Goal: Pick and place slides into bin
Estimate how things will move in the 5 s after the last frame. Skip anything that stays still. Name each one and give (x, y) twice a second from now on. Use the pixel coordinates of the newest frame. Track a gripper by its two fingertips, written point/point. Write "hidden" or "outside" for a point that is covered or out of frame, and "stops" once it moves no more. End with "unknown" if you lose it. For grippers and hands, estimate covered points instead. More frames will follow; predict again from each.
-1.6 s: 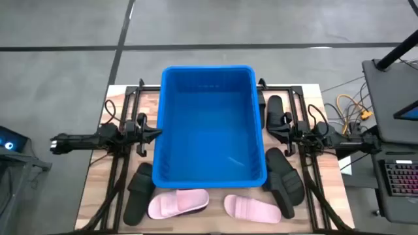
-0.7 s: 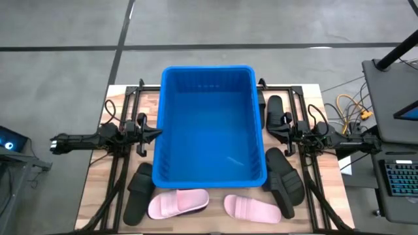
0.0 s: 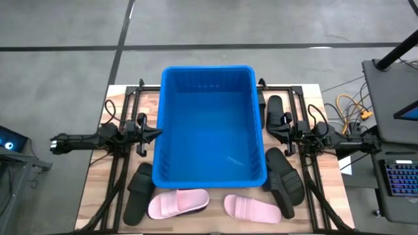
robot's left gripper: (163, 132)/(163, 132) (163, 132)/(163, 132) (163, 132)/(163, 132) (163, 132)/(163, 132) (163, 132)/(163, 132) (163, 132)/(163, 132) (163, 132)/(163, 132) (163, 132)/(163, 132) (145, 112)/(145, 112) (132, 100)/(132, 101) (135, 94)/(135, 98)
robot's right gripper: (269, 131)/(269, 130) (269, 131)/(269, 130) (269, 131)/(269, 130) (269, 131)/(269, 130) (269, 131)/(269, 130) (269, 131)/(269, 130) (269, 131)/(269, 130) (271, 129)/(271, 129) (282, 107)/(282, 107) (295, 96)/(294, 95) (292, 85)/(295, 82)

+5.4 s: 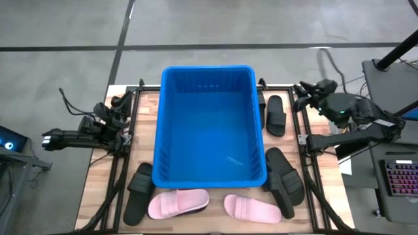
robot's right gripper: (293, 86)/(297, 84) (279, 109)/(281, 107) (281, 137)/(282, 136) (287, 160)/(290, 158) (288, 167)/(291, 163) (283, 178)/(288, 174) (283, 193)/(289, 189) (282, 196)/(288, 192) (281, 196)/(288, 192) (278, 195)/(287, 191) (280, 195)/(284, 193)

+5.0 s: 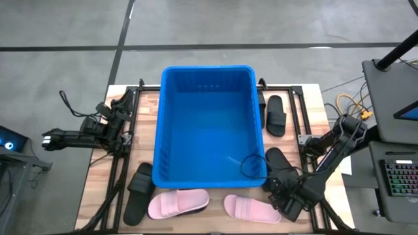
black slide sandal: (278, 192) (283, 189) (287, 180) (287, 153) (283, 120) (282, 112) (282, 103) (279, 97) (272, 96) (265, 90) (259, 91)
robot's left gripper: (133, 91)/(135, 92) (133, 91)/(135, 92) (133, 91)/(135, 92) (133, 91)/(135, 92) (139, 93)/(141, 95) (151, 83)/(154, 87) (190, 82)/(195, 87) (216, 82)/(221, 88) (237, 91)/(239, 96) (243, 94)/(246, 99) (239, 90)/(241, 94)
robot's right gripper: (281, 195)/(284, 193) (290, 199)/(293, 197) (294, 181)/(296, 180) (294, 154)/(296, 154) (289, 124)/(290, 123) (290, 114)/(291, 114) (287, 111)/(288, 112) (278, 107)/(280, 107) (271, 107)/(273, 107) (263, 102)/(265, 102) (255, 104)/(258, 104)

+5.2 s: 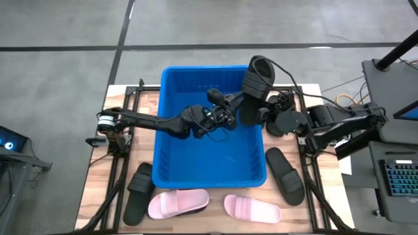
black slide sandal: (257, 91) (251, 95) (247, 98) (241, 98) (234, 98) (231, 103) (231, 108) (233, 106) (230, 112) stops
robot's left gripper: (238, 90)/(241, 95) (238, 88)/(240, 93) (237, 86)/(239, 89) (233, 84)/(233, 84) (228, 86)/(228, 86) (226, 87)/(226, 87) (228, 94)/(228, 94) (231, 93)/(231, 93) (230, 97)/(230, 97) (229, 97)/(229, 97) (230, 93)/(231, 95)
robot's right gripper: (257, 101)/(260, 101) (252, 106)/(254, 106) (247, 109)/(249, 108) (248, 107)/(253, 104) (269, 92)/(274, 90) (273, 90)/(277, 88) stops

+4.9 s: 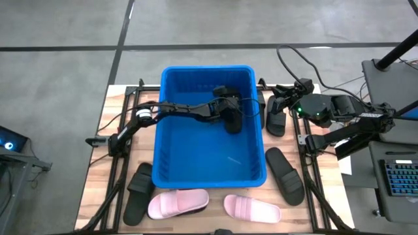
robot's left gripper: (229, 94)/(230, 95) (233, 93)/(236, 99) (236, 94)/(240, 105) (236, 100)/(239, 111) (230, 106)/(230, 111) (222, 103)/(222, 103) (224, 107)/(224, 107) (224, 105)/(224, 105) (224, 103)/(224, 103) (230, 100)/(230, 100) (239, 99)/(239, 99)

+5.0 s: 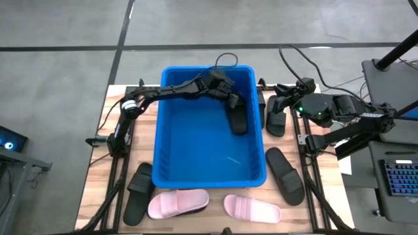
robot's left gripper: (239, 99)/(239, 99) (231, 75)/(231, 75) (203, 73)/(203, 73) (167, 87)/(167, 87) (160, 98)/(160, 98) (158, 97)/(158, 97) stops
robot's right gripper: (274, 86)/(277, 85) (285, 82)/(288, 81) (288, 82)/(290, 81) (287, 83)/(289, 82) (281, 95)/(283, 93) (288, 136)/(290, 135) (289, 150)/(290, 146) (290, 165)/(289, 160) (292, 177)/(289, 169) (290, 179)/(287, 171) (292, 184)/(290, 179)

